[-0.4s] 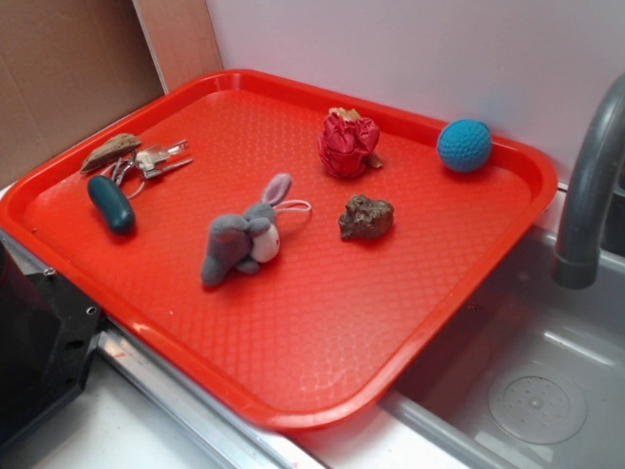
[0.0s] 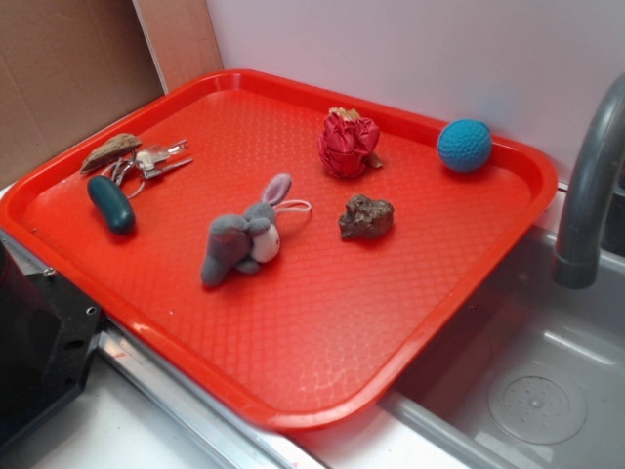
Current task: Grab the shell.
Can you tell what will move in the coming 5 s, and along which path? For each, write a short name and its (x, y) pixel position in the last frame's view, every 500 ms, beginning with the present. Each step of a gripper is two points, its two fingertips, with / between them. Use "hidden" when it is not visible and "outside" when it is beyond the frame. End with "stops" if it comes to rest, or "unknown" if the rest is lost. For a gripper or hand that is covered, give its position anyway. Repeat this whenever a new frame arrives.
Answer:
tan conch shell: (351, 134) (351, 134) (351, 134) (351, 134) (353, 126) (357, 122) (358, 122) (358, 122) (355, 121) (350, 119) (288, 126)
crumpled red paper: (348, 146) (348, 146) (348, 146) (348, 147) (339, 146) (333, 145) (331, 146) (329, 148) (332, 147) (333, 147) (329, 152)
robot's right gripper: outside (161, 50)/(236, 50) (277, 79)/(348, 73) (275, 123)/(344, 119) (311, 142)/(376, 136) (316, 137)/(380, 135) (279, 86)/(344, 73) (306, 92)/(370, 79) (315, 121)/(378, 115) (312, 132)/(372, 128) (265, 136)/(312, 137)

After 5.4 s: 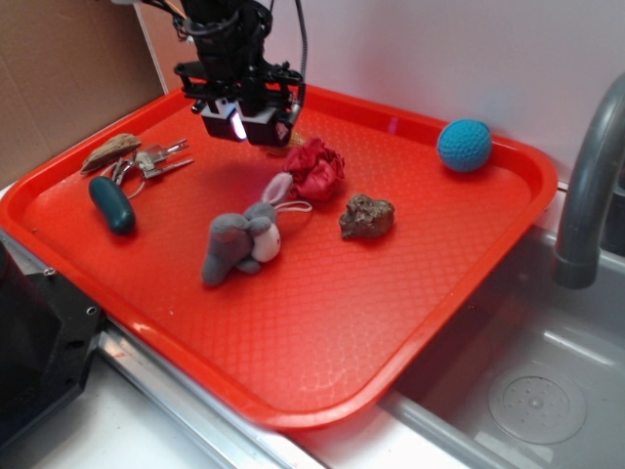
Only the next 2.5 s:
tan conch shell: (280, 136) (280, 136) (280, 136) (249, 112) (219, 88) (188, 63)
robot's right gripper: (245, 137)/(270, 139) (223, 96)/(252, 90) (245, 119)/(305, 96) (251, 144)/(314, 128) (253, 146)/(309, 141) (201, 93)/(242, 94)

